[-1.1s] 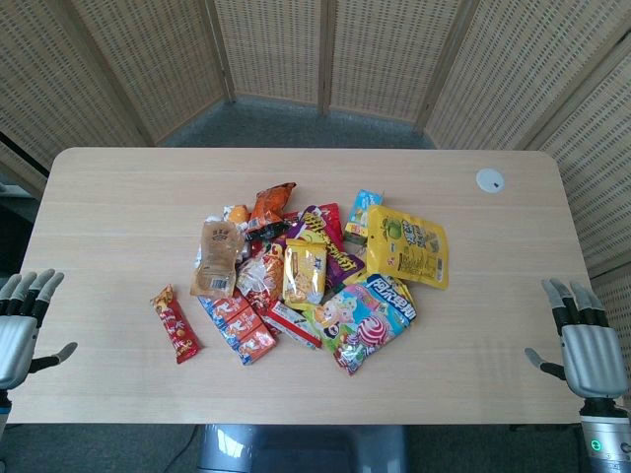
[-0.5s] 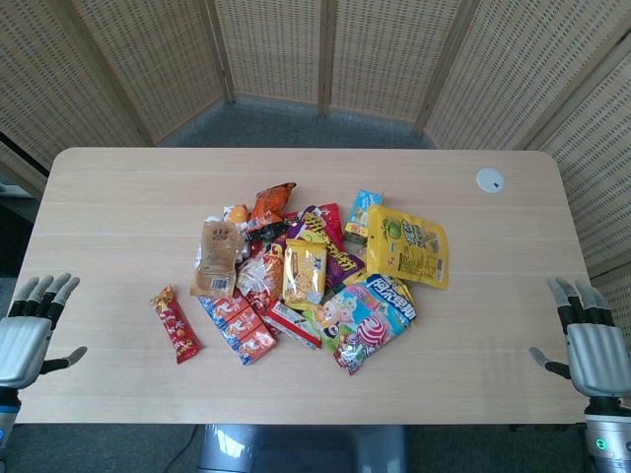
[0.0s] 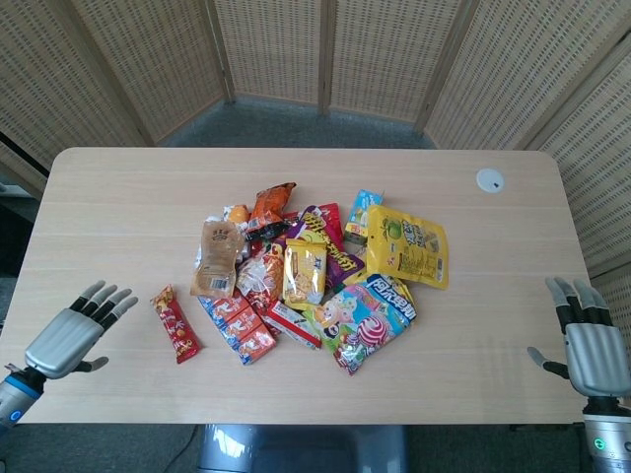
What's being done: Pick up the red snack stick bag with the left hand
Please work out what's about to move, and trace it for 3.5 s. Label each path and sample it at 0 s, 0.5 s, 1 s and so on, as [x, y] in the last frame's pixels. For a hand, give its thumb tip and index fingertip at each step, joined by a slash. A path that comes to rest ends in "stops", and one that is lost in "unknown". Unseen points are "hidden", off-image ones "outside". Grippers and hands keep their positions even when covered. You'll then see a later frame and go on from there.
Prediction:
red snack stick bag: [175, 324] [175, 324] [175, 324] [173, 328] [169, 337] [167, 320] [166, 288] [170, 277]
left robot hand: [107, 360]/[136, 299] [132, 365]/[170, 313] [147, 358]/[185, 310] [155, 353]/[186, 313] [162, 342]/[177, 321] [162, 323]/[172, 305] [159, 290]/[167, 271] [162, 280]/[170, 260]
right robot hand: [528, 348]/[547, 279] [533, 346]/[554, 277] stops

